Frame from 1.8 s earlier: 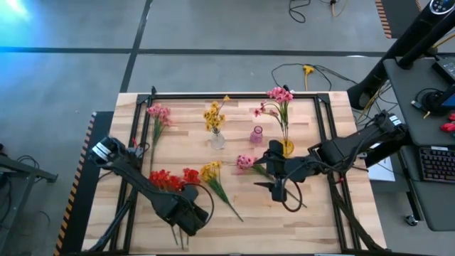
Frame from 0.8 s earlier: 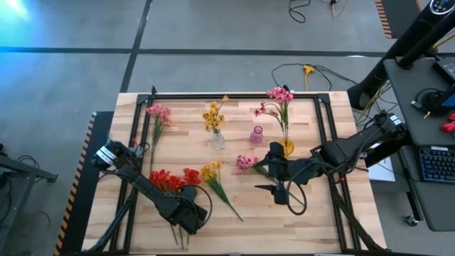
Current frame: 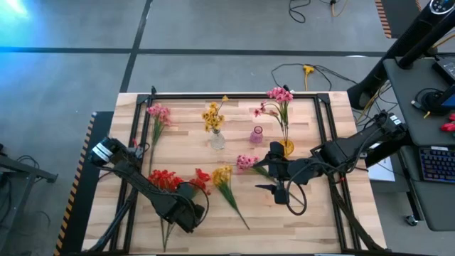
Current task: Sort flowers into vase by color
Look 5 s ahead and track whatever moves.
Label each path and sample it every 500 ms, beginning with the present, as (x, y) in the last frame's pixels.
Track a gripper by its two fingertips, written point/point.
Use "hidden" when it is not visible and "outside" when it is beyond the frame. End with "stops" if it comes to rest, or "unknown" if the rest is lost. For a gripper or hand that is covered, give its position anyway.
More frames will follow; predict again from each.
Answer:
red flower bunch: (192, 191) (192, 188) (200, 196) (217, 209) (229, 211) (234, 206) (239, 201) (244, 177) (249, 149) (242, 129) (239, 123)
robot's left gripper: (187, 202)/(187, 202) (187, 201)/(187, 201) (191, 195)/(192, 195) (215, 201)/(215, 201) (232, 206)/(232, 206) (238, 195)/(238, 196) (239, 193)/(239, 195) (223, 174)/(226, 187) (207, 168)/(211, 181) (193, 159)/(197, 170) (190, 156)/(194, 167)
robot's right gripper: (256, 185)/(255, 167) (258, 184)/(257, 166) (251, 188)/(249, 169) (242, 199)/(239, 180) (235, 213)/(232, 193) (234, 211)/(232, 196) (231, 199)/(231, 197) (239, 176)/(239, 176) (243, 143)/(243, 143) (236, 131)/(236, 131) (236, 120)/(236, 120)

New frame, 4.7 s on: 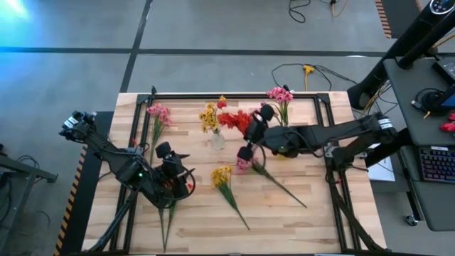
red flower bunch: (239, 122) (239, 123) (239, 123) (245, 122) (249, 122) (249, 122) stops
robot's right gripper: (235, 123)/(235, 123) (237, 121)/(237, 121) (238, 122)/(238, 122) (243, 119)/(243, 119) (244, 121)/(244, 121) (245, 122)/(245, 121) (245, 122)/(245, 122) (245, 122)/(246, 119) (245, 122)/(249, 116) (246, 119)/(252, 111) (246, 120)/(256, 109)

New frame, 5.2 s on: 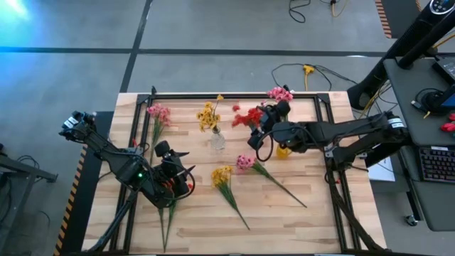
robot's left gripper: (190, 154)/(195, 165) (194, 159)/(199, 171) (200, 171)/(204, 182) (193, 193)/(198, 203) (182, 199)/(189, 207) (167, 186)/(174, 194) (172, 177)/(177, 187) (178, 169)/(182, 179) (181, 161)/(184, 171) stops
robot's right gripper: (246, 120)/(257, 107) (245, 126)/(255, 111) (252, 143)/(260, 127) (259, 159)/(265, 142) (260, 160)/(265, 143) (261, 170)/(266, 154) (262, 189)/(267, 176) (249, 195)/(255, 183) (233, 195)/(238, 183) (226, 199)/(231, 188) (227, 198)/(230, 191)

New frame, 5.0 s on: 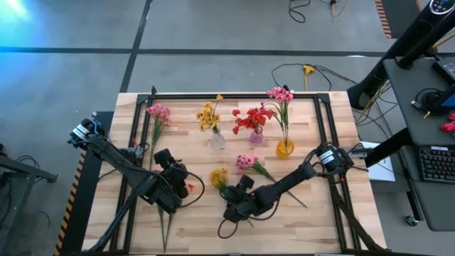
yellow flower bunch: (225, 189) (220, 179) (214, 170) (211, 155) (210, 139) (209, 131) (208, 159) (229, 172) (239, 180) (225, 195) (221, 193)
robot's left gripper: (182, 161)/(186, 171) (180, 169)/(185, 179) (178, 172)/(183, 181) (185, 169)/(191, 178) (186, 165)/(191, 174) (183, 171)/(189, 180) (194, 178)/(197, 188) (213, 194)/(213, 207) (218, 201)/(216, 214) (223, 194)/(222, 208) (223, 198)/(223, 200)
robot's right gripper: (227, 198)/(230, 191) (230, 191)/(230, 190) (223, 175)/(223, 174) (224, 158)/(224, 158) (212, 144)/(212, 143) (202, 132)/(202, 132) (206, 163)/(206, 162) (228, 179)/(228, 178) (234, 186)/(234, 186) (218, 199)/(218, 198) (212, 197)/(212, 196)

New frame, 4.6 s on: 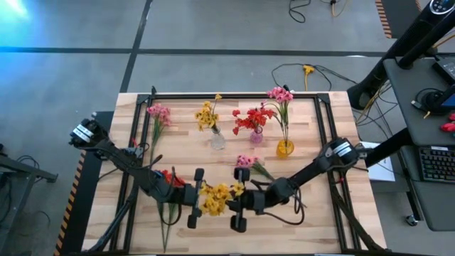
yellow flower bunch: (221, 198) (221, 191) (221, 184) (220, 176) (223, 168) (223, 142) (218, 119) stops
robot's left gripper: (223, 194)/(222, 208) (223, 198)/(223, 199) (214, 194)/(214, 194) (208, 192)/(208, 192) (207, 189)/(207, 193) (195, 174)/(196, 185) (188, 163)/(190, 174) stops
robot's right gripper: (216, 199)/(216, 198) (211, 197)/(211, 196) (206, 197)/(208, 187) (204, 191)/(207, 177) (205, 184)/(205, 183) (212, 141)/(213, 140) (210, 126)/(210, 125) (210, 123)/(211, 122) stops

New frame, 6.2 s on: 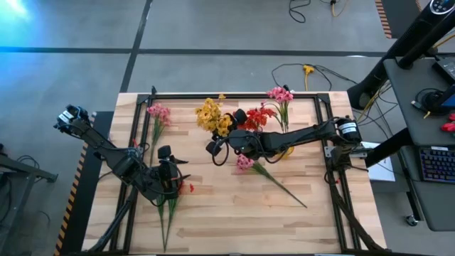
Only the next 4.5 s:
robot's right gripper: (209, 123)/(214, 117) (209, 120)/(212, 117) (211, 117)/(212, 117) (213, 117)/(213, 117) (214, 118)/(215, 117) (213, 120)/(216, 116) (210, 122)/(218, 114) (212, 121)/(220, 113) (215, 118)/(219, 114) (217, 117)/(217, 117)

